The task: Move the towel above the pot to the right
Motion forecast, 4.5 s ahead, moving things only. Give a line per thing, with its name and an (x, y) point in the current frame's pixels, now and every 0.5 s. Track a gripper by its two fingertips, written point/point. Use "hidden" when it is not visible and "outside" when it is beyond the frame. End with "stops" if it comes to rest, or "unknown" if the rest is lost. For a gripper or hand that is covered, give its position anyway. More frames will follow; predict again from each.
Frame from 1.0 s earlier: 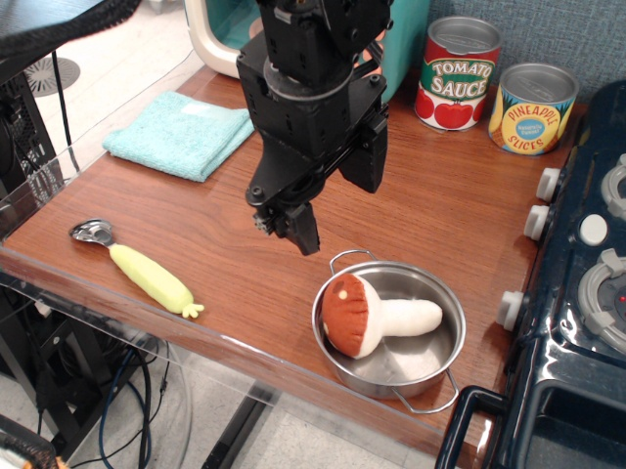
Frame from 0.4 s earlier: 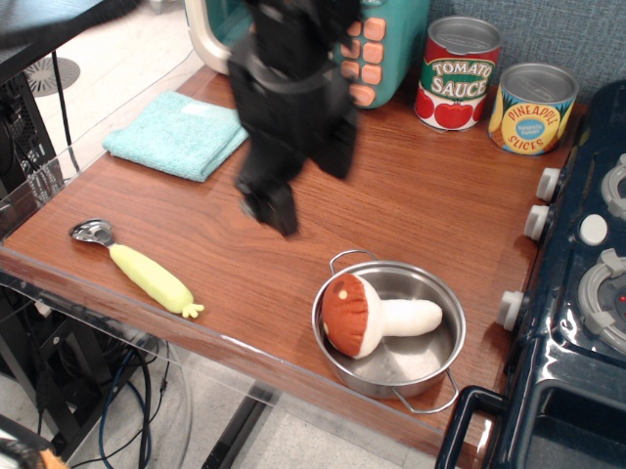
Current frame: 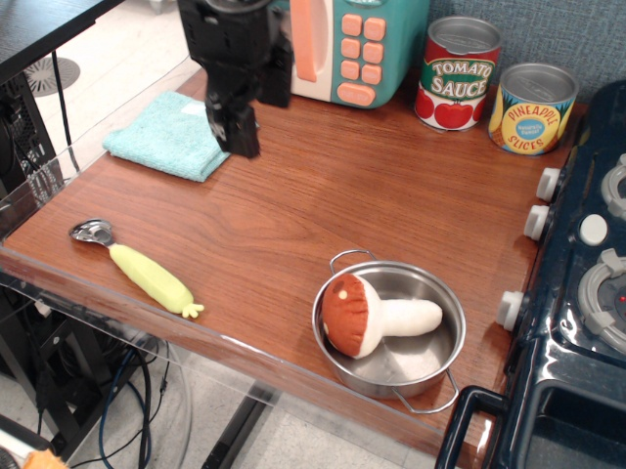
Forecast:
light blue folded towel: (180, 136) (180, 136) (180, 136) (205, 144) (246, 157) (372, 198) (457, 238) (453, 244) (447, 245) (447, 245)
black robot gripper: (249, 155)/(279, 106) (203, 119)/(216, 79) (180, 143)/(190, 104) (204, 160)/(214, 119) (244, 173)/(253, 132) (367, 216)/(384, 173) (473, 264)/(496, 217) (472, 255)/(496, 207) (471, 190)/(502, 137) (461, 178)/(494, 124)

